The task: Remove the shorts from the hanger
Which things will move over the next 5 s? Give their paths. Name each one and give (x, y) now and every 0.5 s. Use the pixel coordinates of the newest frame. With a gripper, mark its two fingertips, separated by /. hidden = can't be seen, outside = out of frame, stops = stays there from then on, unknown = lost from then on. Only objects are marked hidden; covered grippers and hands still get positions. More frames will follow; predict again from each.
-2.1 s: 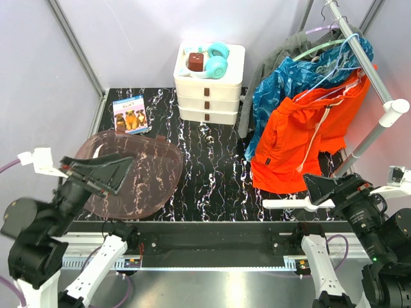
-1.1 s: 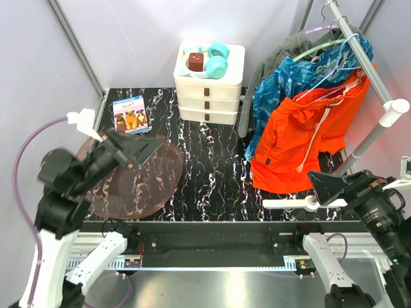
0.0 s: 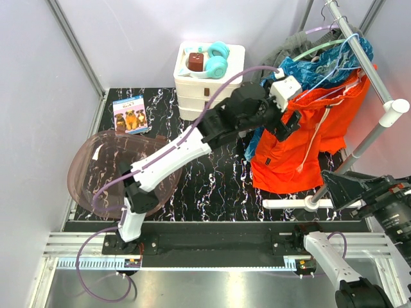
orange shorts: (306, 135) (307, 134) (306, 134) (307, 134) (308, 136) (304, 126) (259, 140) (229, 163) (232, 169) (236, 172) (237, 172)
light blue wire hanger: (334, 78) (335, 78) (334, 78) (335, 78) (336, 79) (328, 66) (281, 78) (257, 101) (266, 115) (273, 122) (275, 123)
robot's left gripper: (282, 105)/(299, 126) (284, 97)/(301, 115) (278, 93)/(295, 108) (293, 112)/(296, 115) (297, 115)/(298, 116) (289, 105)/(289, 106) (236, 123)/(236, 124) (215, 143)/(216, 144) (225, 153)/(226, 153) (233, 155)/(233, 155) (234, 155)/(235, 156)
robot's right gripper: (323, 171)/(345, 172) (328, 168)/(352, 167) (326, 166)/(349, 166) (327, 166)/(350, 166) (327, 161)/(351, 162) (322, 161)/(347, 161) (292, 146)/(314, 146) (282, 120)/(303, 123) (262, 92)/(285, 94) (268, 107)/(283, 107) (270, 100)/(270, 100)

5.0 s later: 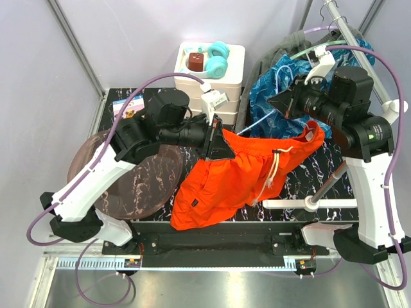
orange shorts: (237, 172) (239, 171) (236, 170) (220, 176) (201, 184) (163, 143) (134, 146) (118, 145) (112, 176) (128, 185) (130, 189)
light blue wire hanger: (275, 123) (284, 121) (290, 124) (280, 122) (252, 111) (265, 138) (259, 156) (257, 164) (259, 167) (258, 164) (260, 162)
robot's left gripper: (234, 155)/(235, 156) (209, 152)/(216, 161) (212, 161)/(212, 162) (180, 159)/(180, 159) (205, 152)/(205, 152) (123, 90)/(123, 90) (96, 91)/(96, 91) (62, 88)/(62, 88) (107, 125)/(107, 125) (129, 149)/(129, 149) (119, 182)/(130, 168)
robot's right gripper: (270, 100)/(270, 100) (284, 99)/(284, 99) (295, 101)/(295, 101) (308, 102)/(308, 102) (271, 78)/(271, 78) (290, 104)/(290, 104) (272, 126)/(272, 126) (268, 132)/(268, 132) (270, 138)/(270, 138) (271, 135)/(271, 135) (266, 133)/(266, 133)

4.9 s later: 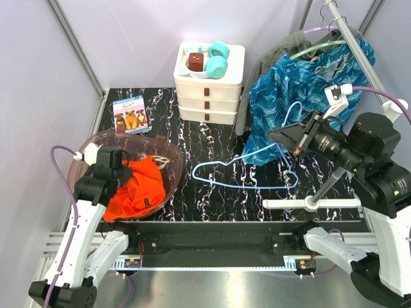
light blue wire hanger: (258, 162) (266, 161) (275, 159) (290, 160) (289, 161) (280, 158) (274, 146) (300, 120) (324, 128) (339, 140) (354, 138)
robot's left gripper: (125, 173)/(127, 172) (120, 164)/(133, 151) (189, 120)/(196, 126) (237, 153)/(243, 170) (236, 166)/(238, 173) (230, 168)/(230, 168) (222, 163)/(222, 163) (251, 138)/(251, 138) (281, 146)/(281, 146) (289, 152)/(289, 152) (280, 137)/(291, 165)
robot's right gripper: (268, 133)/(268, 133) (264, 136)/(264, 136) (274, 132)/(274, 132) (297, 133)/(298, 133) (300, 133)/(301, 133) (289, 132)/(298, 133) (322, 155)/(340, 162) (343, 176)/(343, 176) (345, 180)/(345, 180) (356, 184)/(356, 184) (351, 180)/(351, 180)

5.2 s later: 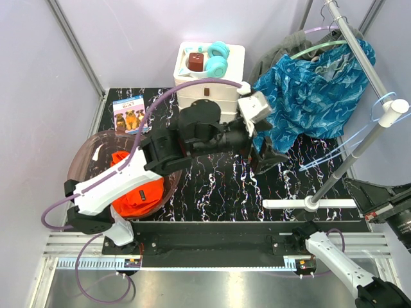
light blue wire hanger: (360, 137) (349, 143) (350, 144) (346, 144) (354, 139) (348, 145) (354, 137) (349, 142) (352, 141) (347, 144) (349, 144)
blue patterned shorts: (304, 101) (304, 101) (304, 101) (304, 101) (308, 100) (314, 104) (307, 117) (278, 124) (235, 153) (222, 170) (223, 171)
green wavy hanger: (329, 59) (329, 59) (329, 59) (329, 59) (332, 59) (339, 64) (339, 68) (310, 75) (264, 112) (254, 133) (256, 134)
robot's left gripper: (272, 128)/(287, 156) (246, 74)/(270, 87) (265, 64)/(285, 78) (274, 62)/(287, 72) (289, 72)/(290, 73) (295, 76)/(296, 78) (294, 70)/(295, 72) (262, 75)/(263, 77) (209, 123)/(210, 125) (207, 136)/(208, 137) (214, 136)/(215, 138)
robot's right gripper: (345, 178)/(345, 178) (329, 169)/(343, 174) (335, 167)/(347, 171) (343, 165)/(353, 167) (338, 162)/(350, 163) (340, 162)/(351, 163) (339, 161)/(351, 163) (324, 154)/(342, 154) (291, 147)/(311, 143) (252, 114)/(271, 117) (258, 112)/(266, 113)

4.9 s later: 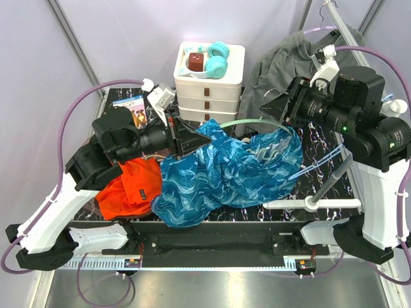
blue patterned shorts: (222, 171) (225, 170) (228, 170) (233, 169) (245, 171) (228, 178) (223, 186) (207, 184) (154, 133) (137, 122) (102, 110)
green wavy hanger: (254, 135) (261, 132) (266, 134) (273, 135) (278, 137) (258, 131) (233, 128) (224, 118) (249, 136) (252, 149) (254, 156)
robot's left gripper: (210, 138)/(211, 139) (220, 133)/(221, 134) (223, 136)/(225, 137) (214, 140)/(219, 145) (206, 156)/(206, 156) (162, 156)/(162, 156) (195, 153)/(195, 153) (201, 137)/(201, 137) (132, 67)/(132, 67) (88, 33)/(88, 33) (14, 13)/(14, 13)
robot's right gripper: (260, 109)/(269, 111) (265, 113)/(268, 114) (264, 111)/(269, 112) (275, 112)/(275, 112) (286, 114)/(286, 114) (293, 114)/(293, 114) (263, 105)/(264, 105) (251, 87)/(251, 87) (281, 102)/(281, 102) (282, 116)/(282, 116) (283, 122)/(283, 122)

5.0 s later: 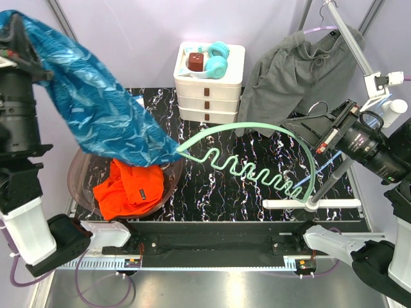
light blue wire hanger: (350, 146) (349, 145) (348, 145) (348, 145) (348, 144) (348, 144) (348, 143) (349, 142) (351, 140) (353, 139) (356, 139)
blue patterned shorts: (100, 106) (128, 151) (143, 177) (143, 178) (143, 178) (141, 177) (137, 177) stops
green wavy hanger: (254, 156) (254, 160) (253, 166) (250, 169) (249, 170) (250, 171) (252, 171) (253, 175) (263, 192) (264, 193) (225, 198)
robot's left gripper: (18, 12)/(18, 12) (107, 80)/(107, 80) (110, 159)/(110, 159) (112, 172)/(120, 159) (136, 161)/(142, 155) (150, 187)/(152, 185) (134, 178)/(142, 168) (161, 136)/(166, 131) (224, 168)/(229, 174) (232, 188)/(233, 191) (194, 198)/(195, 199)
robot's right gripper: (283, 122)/(283, 122) (281, 125)/(281, 125) (274, 134)/(274, 134) (271, 136)/(272, 136) (267, 137)/(267, 137) (270, 138)/(270, 138) (268, 138)/(268, 138) (261, 143)/(261, 143) (268, 164)/(268, 164) (270, 163)/(270, 163) (269, 158)/(286, 153)

